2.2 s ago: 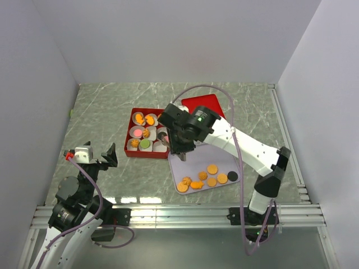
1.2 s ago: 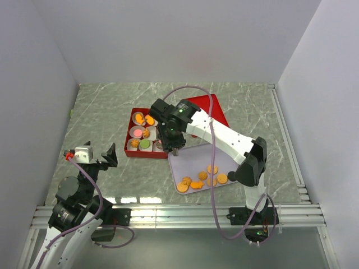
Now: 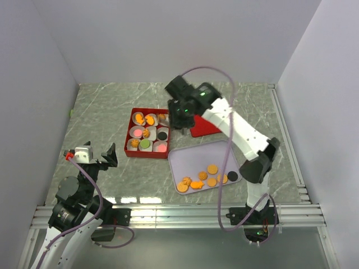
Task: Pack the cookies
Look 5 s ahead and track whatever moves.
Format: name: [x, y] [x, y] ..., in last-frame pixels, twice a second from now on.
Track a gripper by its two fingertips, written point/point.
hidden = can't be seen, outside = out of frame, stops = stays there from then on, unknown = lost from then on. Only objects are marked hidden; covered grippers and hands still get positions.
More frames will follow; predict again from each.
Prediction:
metal tongs: [173, 123] [216, 119] [255, 132] [253, 138] [256, 141] stops
red square lid: [205, 115] [205, 115] [205, 115] [205, 115] [205, 115] [205, 115] [205, 115] [205, 115] [205, 115] [205, 110] [202, 108]
robot's left gripper: [90, 141]/[114, 143] [90, 141]/[114, 143] [90, 141]/[114, 143] [90, 141]/[114, 143] [90, 141]/[113, 143] [89, 136]/[113, 136] [113, 105]/[136, 105] [126, 121]/[145, 119] [131, 128]/[148, 126] [124, 130]/[142, 127] [123, 130]/[140, 127]
robot's right gripper: [172, 129]/[182, 129] [225, 120]/[234, 122] [249, 136]/[256, 140] [248, 143]/[254, 147] [244, 148]/[255, 155] [248, 138]/[262, 147] [227, 103]/[240, 109] [219, 113]/[229, 117] [220, 118]/[226, 120] [223, 123]/[223, 123] [221, 118]/[221, 118]

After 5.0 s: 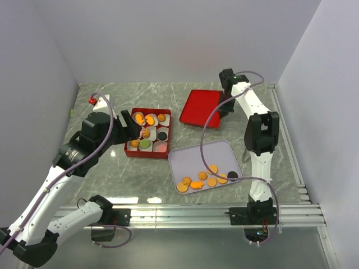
red square lid: [202, 108] [203, 84] [192, 88] [186, 86] [181, 91] [175, 109] [182, 125] hidden [176, 129] [179, 120] [167, 117]
robot's left gripper: [123, 130]/[140, 127] [139, 118]/[155, 115] [154, 101]/[170, 97] [171, 94]/[172, 93] [163, 96]/[164, 95] [164, 113]/[166, 113] [172, 124]/[174, 125] [179, 129]/[181, 131] [181, 126]/[191, 133] [165, 123]/[183, 131] [134, 130]/[150, 130]
robot's right gripper: [221, 118]/[221, 118] [224, 101]/[224, 101] [215, 106]/[215, 106] [210, 107]/[210, 107] [205, 96]/[217, 100] [184, 82]/[195, 89] [175, 98]/[186, 104] [181, 110]/[183, 111] [178, 116]/[179, 117] [185, 104]/[186, 104] [174, 105]/[175, 106]

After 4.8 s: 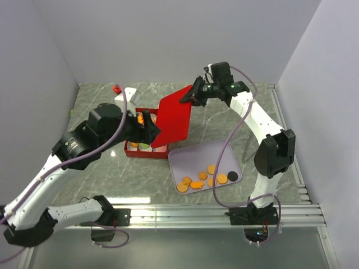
red square lid: [172, 117] [156, 118] [145, 118] [140, 122] [141, 126] [143, 126] [147, 127] [153, 129] [157, 131] stops
red cookie box: [148, 133] [148, 133] [148, 133] [148, 133] [148, 133] [148, 133] [151, 134] [154, 135] [158, 136] stops
lavender tray with cookies: [205, 167] [205, 167] [205, 167] [205, 167] [205, 167] [205, 167] [207, 168] [210, 168] [213, 169] stops
robot's left gripper: [143, 126]/[160, 130] [126, 127]/[139, 122] [124, 132]/[135, 124] [123, 129]/[133, 122] [123, 135]/[133, 127] [121, 137]/[130, 130] [126, 136]/[135, 129] [133, 135]/[142, 130] [136, 137]/[146, 132] [137, 137]/[147, 133] [138, 136]/[149, 133]
robot's right gripper: [179, 102]/[180, 103] [164, 107]/[164, 108] [154, 105]/[154, 106] [149, 109]/[149, 109] [150, 113]/[150, 113] [153, 115]/[154, 116] [156, 115]/[157, 116] [162, 117]/[166, 120] [169, 122]/[178, 127] [184, 121]/[194, 126] [185, 127]/[192, 133]

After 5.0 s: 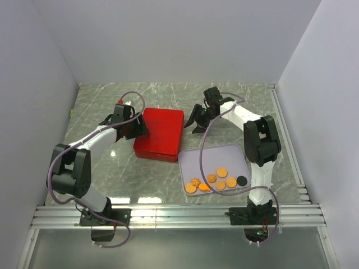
red square lid: [159, 132] [159, 128] [162, 131] [166, 129] [169, 128] [165, 131] [164, 132] [164, 132] [164, 132] [163, 133] [159, 140]
red cookie box: [160, 136] [160, 136] [162, 137] [163, 137] [164, 137] [164, 137] [164, 137] [164, 137] [164, 137] [163, 137] [159, 143]
robot's left gripper: [138, 136]/[149, 133] [139, 134]/[151, 133] [141, 133]/[152, 133] [141, 134]/[153, 135] [146, 138]/[157, 142] [143, 138]/[155, 142] [141, 139]/[153, 142] [140, 138]/[152, 140] [135, 133]/[147, 133] [127, 145]/[140, 143] [125, 146]/[138, 144]
robot's right gripper: [185, 127]/[192, 133] [181, 124]/[185, 130] [194, 118]/[197, 124] [194, 123]/[197, 128] [189, 118]/[192, 123] [188, 131]/[192, 136] [193, 136]/[197, 140] [198, 117]/[201, 120] [187, 105]/[189, 108] [177, 117]/[180, 120] [176, 126]/[179, 128]

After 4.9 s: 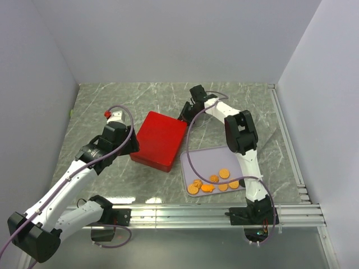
red square lid: [159, 139] [158, 142] [156, 144] [156, 144] [156, 144] [156, 144] [156, 144] [156, 144] [153, 143] stops
red cookie box: [159, 142] [158, 145] [156, 147] [156, 147] [156, 147] [156, 147] [156, 147] [156, 147] [153, 146] stops
robot's left gripper: [125, 146]/[138, 144] [133, 146]/[143, 144] [139, 145]/[147, 143] [143, 142]/[144, 142] [137, 144]/[137, 144] [131, 146]/[131, 146] [127, 150]/[127, 150] [123, 149]/[123, 149] [122, 150]/[122, 150] [124, 150]/[124, 150] [124, 150]/[129, 148]
robot's right gripper: [175, 124]/[178, 126] [176, 130]/[179, 132] [192, 121]/[195, 123] [192, 124]/[194, 127] [168, 147]/[170, 149] [154, 157]/[155, 159] [152, 165]/[153, 167] [152, 172]/[154, 173] [141, 175]/[142, 176] [133, 166]/[136, 167] [155, 135]/[158, 137]

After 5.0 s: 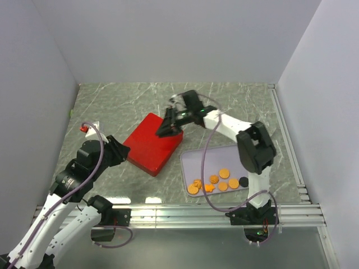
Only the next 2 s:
robot's left gripper: [124, 150]/[129, 148] [122, 151]/[139, 147] [115, 139]/[134, 133] [117, 131]/[136, 126] [109, 132]/[129, 128]
robot's right gripper: [155, 135]/[158, 137] [184, 137]/[190, 138] [206, 149]/[216, 150] [220, 137]/[234, 141] [217, 131]/[233, 135]

